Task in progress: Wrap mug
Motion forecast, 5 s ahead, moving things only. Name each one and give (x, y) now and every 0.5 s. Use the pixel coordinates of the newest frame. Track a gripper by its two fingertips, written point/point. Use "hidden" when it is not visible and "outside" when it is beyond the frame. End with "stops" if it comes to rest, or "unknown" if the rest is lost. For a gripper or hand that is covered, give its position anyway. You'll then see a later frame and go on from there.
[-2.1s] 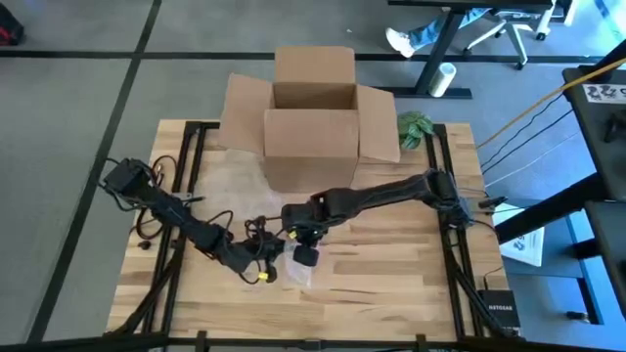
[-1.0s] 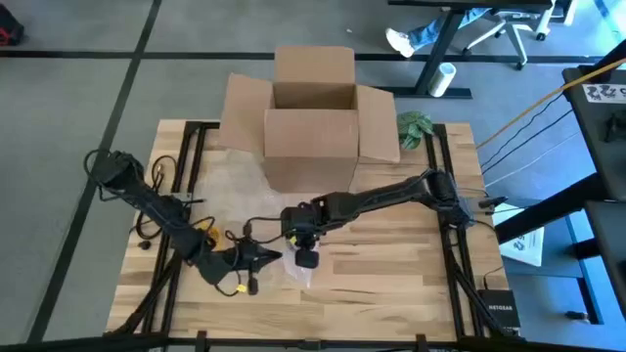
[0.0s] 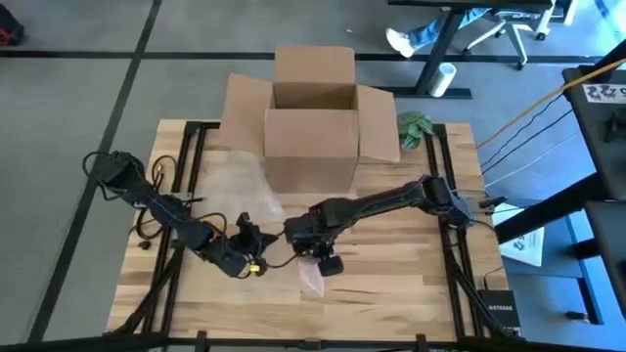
red mug: (309, 254) (309, 254) (309, 255) (310, 256) (311, 256) (311, 257) (310, 256) (318, 253) (331, 248) (345, 242) hidden
bubble wrap sheet: (292, 258) (293, 258) (293, 258) (295, 259) (295, 259) (295, 260) (295, 260) (301, 258) (313, 253) (325, 248) (325, 246)
left gripper: (279, 237)/(278, 240) (278, 242)/(277, 244) (282, 246)/(281, 249) (290, 252)/(289, 255) (297, 256)/(296, 259) (298, 254)/(297, 257) (296, 248)/(295, 251) (280, 243)/(279, 246) (275, 242)/(274, 245) (271, 242)/(270, 244) (263, 242)/(262, 244)
right gripper: (307, 256)/(305, 248) (307, 257)/(304, 246) (301, 240)/(298, 225) (305, 240)/(302, 225) (307, 242)/(304, 226) (307, 249)/(304, 235) (307, 253)/(305, 245) (314, 252)/(312, 246) (327, 248)/(325, 242) (340, 244)/(338, 239) (342, 252)/(339, 241)

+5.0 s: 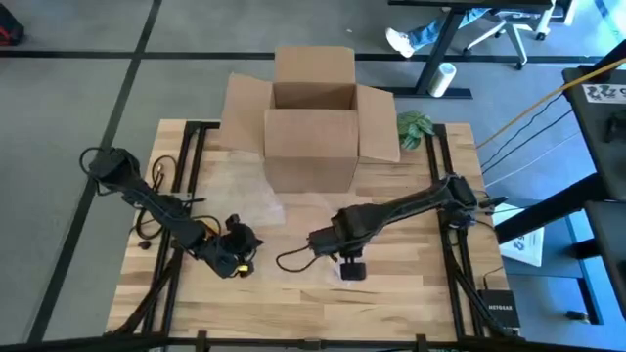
bubble wrap sheet: (325, 246) (323, 245) (323, 245) (323, 245) (323, 245) (323, 245) (324, 245) (330, 245) (336, 245) (341, 245) (343, 245)
left gripper: (263, 242)/(262, 244) (266, 244)/(265, 247) (267, 246)/(266, 249) (268, 246)/(267, 249) (266, 242)/(265, 246) (266, 241)/(267, 248) (278, 236)/(279, 244) (301, 234)/(301, 239) (324, 233)/(323, 236) (346, 233)/(345, 236) (354, 219)/(353, 222)
right gripper: (342, 252)/(339, 241) (358, 266)/(357, 258) (374, 270)/(374, 265) (387, 260)/(387, 258) (393, 246)/(393, 243) (392, 242)/(392, 239) (392, 241)/(392, 238) (391, 239)/(391, 236) (390, 236)/(390, 233) (382, 237)/(382, 234) (349, 256)/(349, 253)

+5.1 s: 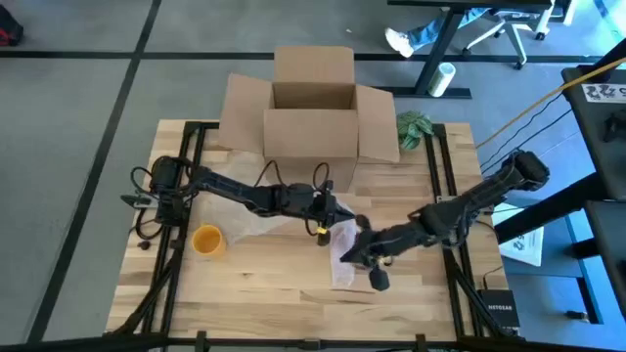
red mug: (346, 241) (346, 241) hidden hidden hidden hidden (356, 263) (356, 263) hidden hidden (356, 263)
bubble wrap sheet: (343, 245) (343, 246) (343, 248) (346, 250) (347, 256) (350, 260) (353, 264) stops
left gripper: (356, 215)/(355, 218) (347, 220)/(345, 226) (320, 235)/(319, 242) (308, 239)/(307, 243) (313, 229)/(312, 236) (322, 234)/(321, 240) (330, 240)/(329, 244) (329, 244)/(328, 248) (326, 250)/(325, 253) (319, 254)/(318, 257) (310, 253)/(309, 256)
right gripper: (340, 261)/(340, 258) (336, 241)/(337, 226) (337, 249)/(337, 234) (344, 253)/(341, 244) (350, 259)/(346, 252) (352, 261)/(348, 253) (353, 262)/(350, 254) (349, 265)/(346, 255) (343, 271)/(340, 259) (340, 270)/(338, 261) (345, 264)/(343, 258)

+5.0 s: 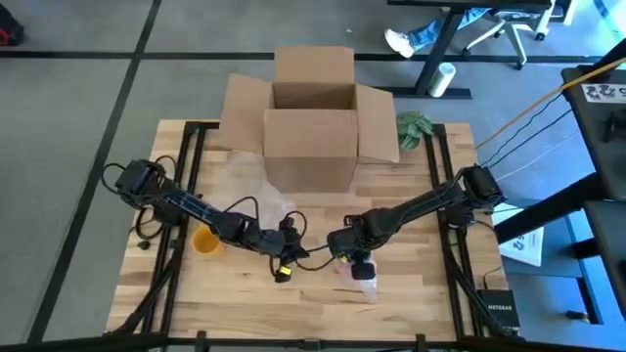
left gripper: (310, 254)/(309, 257) (315, 243)/(314, 246) (327, 238)/(326, 242) (339, 237)/(336, 246) (339, 239)/(336, 248) (336, 242)/(334, 251) stops

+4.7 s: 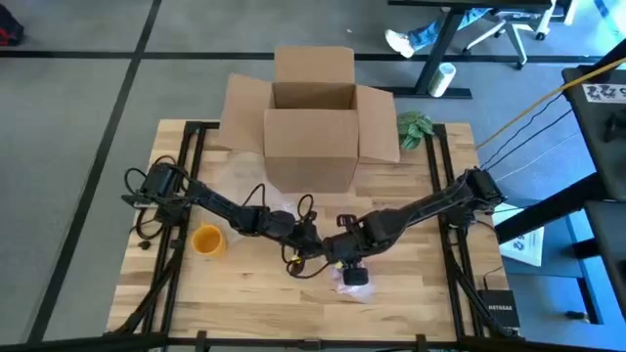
bubble wrap sheet: (352, 270) (352, 270) (351, 271) (340, 269) (328, 266) (323, 267) (322, 268) (321, 267) (321, 267) (322, 265) (326, 253)
left gripper: (336, 247)/(335, 251) (336, 247)/(335, 251) (328, 242)/(327, 244) (319, 260)/(318, 263) (310, 278)/(309, 281) (307, 286)/(306, 288) (299, 282)/(298, 285) stops
right gripper: (335, 269)/(334, 261) (335, 269)/(334, 261) (336, 273)/(335, 264) (327, 271)/(326, 263) (317, 268)/(317, 261) (312, 270)/(312, 262) (310, 273)/(310, 262) (309, 276)/(309, 260) (311, 274)/(311, 262) (314, 271)/(313, 261) (317, 259)/(316, 250)

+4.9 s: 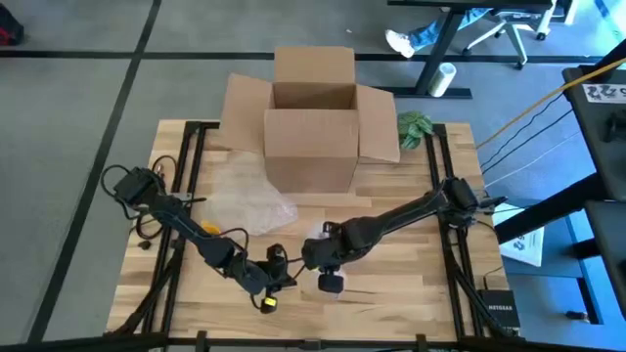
red mug: hidden hidden (332, 183) (306, 111) (308, 101) hidden hidden hidden hidden hidden hidden
bubble wrap sheet: (325, 257) (331, 236) (332, 193) (310, 118) (308, 108) (310, 126) (311, 141) (311, 144) (311, 147) hidden hidden
cardboard box: (311, 124) (311, 124) (311, 124) (311, 124) (312, 127) (314, 134) (316, 139) (315, 141) (314, 143) stops
left gripper: (297, 283)/(296, 286) (302, 278)/(301, 281) (312, 258)/(311, 261) (312, 248)/(311, 251) (312, 245)/(311, 248) (310, 246)/(309, 248) (308, 246)/(307, 249) (306, 245)/(305, 248) (306, 245)/(305, 248) (303, 240)/(302, 243) (298, 233)/(297, 236)
right gripper: (316, 263)/(315, 254) (322, 243)/(321, 235) (321, 199)/(321, 191) (309, 128)/(309, 121) (306, 114)/(306, 107) (304, 130)/(303, 122) (300, 142)/(298, 132) (297, 140)/(294, 127) (303, 130)/(301, 119) (313, 128)/(312, 121) (315, 140)/(314, 135)

